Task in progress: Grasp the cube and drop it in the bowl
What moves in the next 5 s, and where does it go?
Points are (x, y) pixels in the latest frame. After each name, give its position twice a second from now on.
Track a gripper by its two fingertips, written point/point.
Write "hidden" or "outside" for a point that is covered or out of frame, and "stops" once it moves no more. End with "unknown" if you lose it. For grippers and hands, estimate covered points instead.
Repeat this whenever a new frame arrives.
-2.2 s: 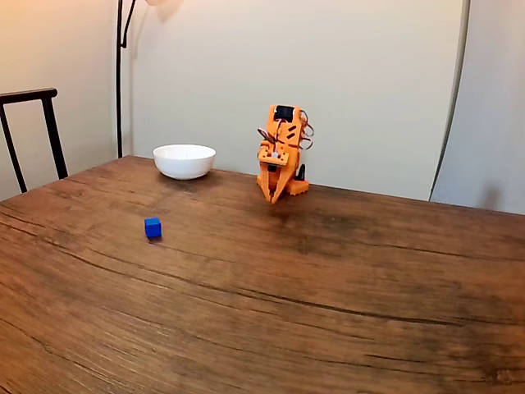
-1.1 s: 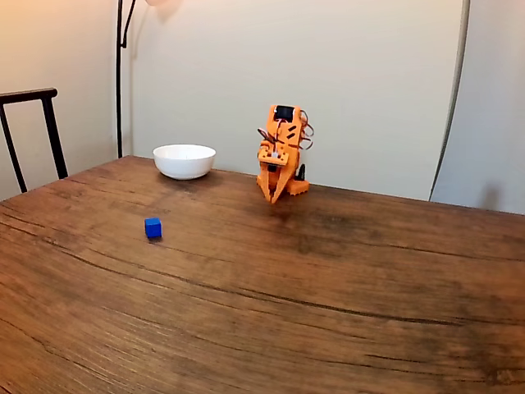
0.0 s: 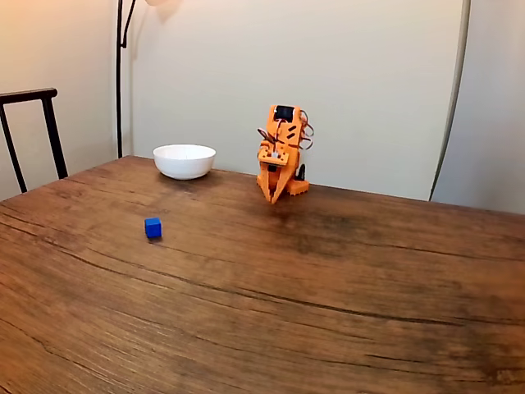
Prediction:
gripper: (271, 195)/(271, 195) (271, 195)/(271, 195) (271, 195)/(271, 195) (261, 193)/(261, 193) (247, 154)/(247, 154) (236, 119)/(236, 119) (207, 126)/(207, 126) (193, 154)/(193, 154) (169, 184)/(169, 184) (159, 182)/(159, 182) (161, 186)/(127, 170)

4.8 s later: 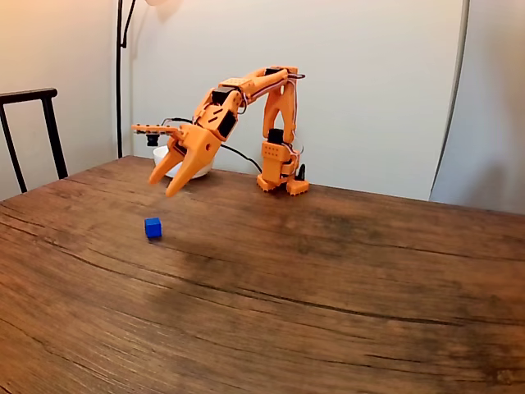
blue cube: (153, 227) (153, 227) (153, 227) (153, 227) (153, 227) (153, 227) (154, 228) (155, 230) (156, 231) (152, 229) (148, 197)
gripper: (159, 183)/(132, 170) (148, 214)/(113, 195) (149, 231)/(114, 211) (147, 235)/(124, 221) (144, 242)/(123, 230) (144, 245)/(125, 234) (153, 241)/(136, 232) (153, 241)/(137, 232) (152, 240)/(144, 236) (150, 238)/(141, 233) (140, 203)/(133, 199)

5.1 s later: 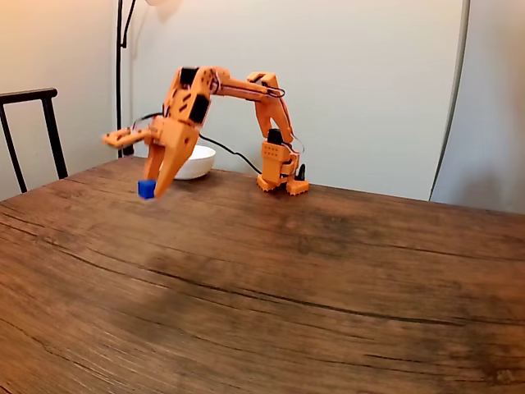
blue cube: (147, 189) (150, 152) (148, 118) (163, 95) (189, 93) (194, 114) (186, 136) hidden hidden hidden hidden
gripper: (141, 193)/(133, 190) (153, 155)/(146, 152) (132, 103)/(131, 104) (152, 83)/(153, 85) (181, 86)/(184, 88) (180, 106)/(185, 109) (173, 138)/(178, 139) (174, 140)/(189, 144) (167, 131)/(170, 131) (188, 138)/(186, 138) (234, 148)/(234, 148)

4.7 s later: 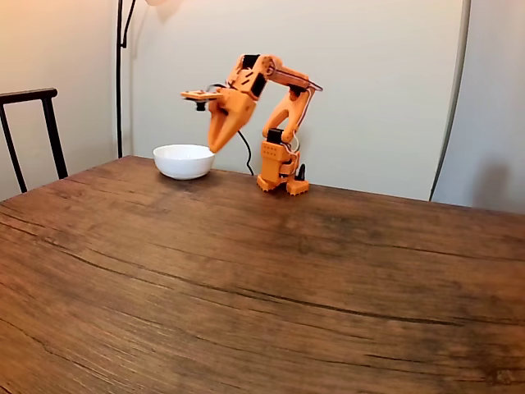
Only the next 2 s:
gripper: (203, 141)/(203, 141) (245, 146)/(245, 146) (253, 168)/(253, 168) (257, 186)/(257, 186) (261, 195)/(261, 195)

